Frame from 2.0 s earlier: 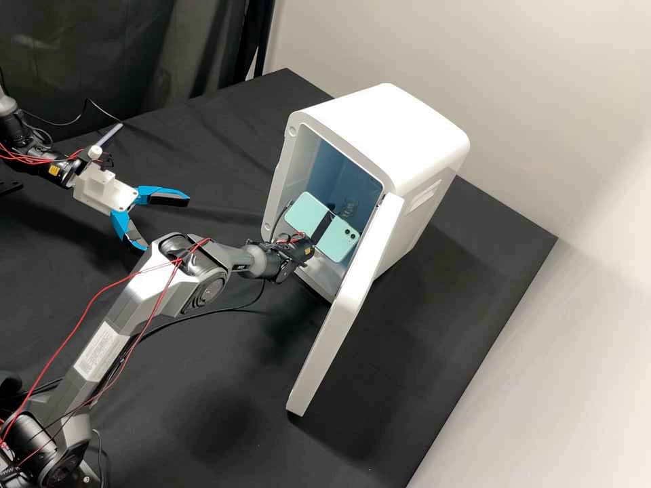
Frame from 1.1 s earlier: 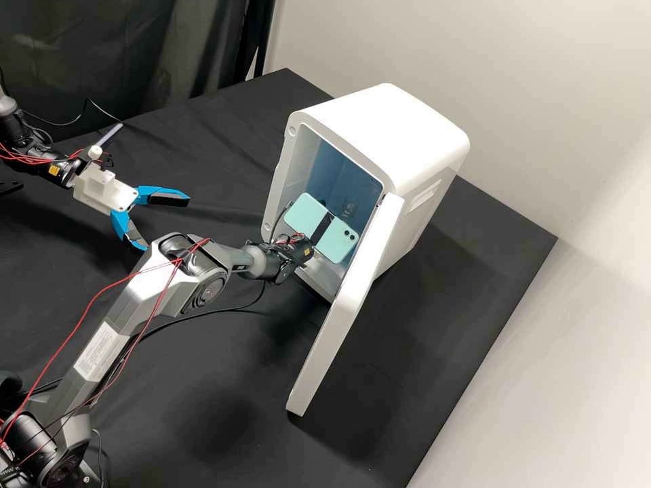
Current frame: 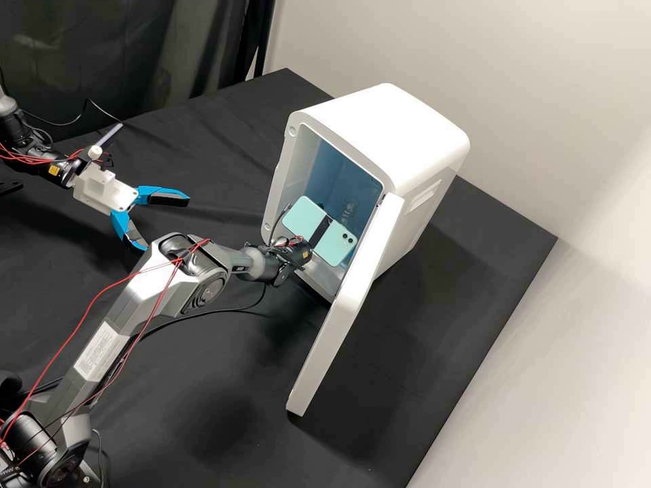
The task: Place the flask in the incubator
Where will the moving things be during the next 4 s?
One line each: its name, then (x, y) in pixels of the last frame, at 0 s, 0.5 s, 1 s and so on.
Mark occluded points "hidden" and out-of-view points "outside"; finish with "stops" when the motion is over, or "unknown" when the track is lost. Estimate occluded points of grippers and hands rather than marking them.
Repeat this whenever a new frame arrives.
robot's right gripper: (349, 243) (348, 243) (348, 243) (345, 251) (344, 253) (342, 254) (340, 253) (334, 255) (326, 255)

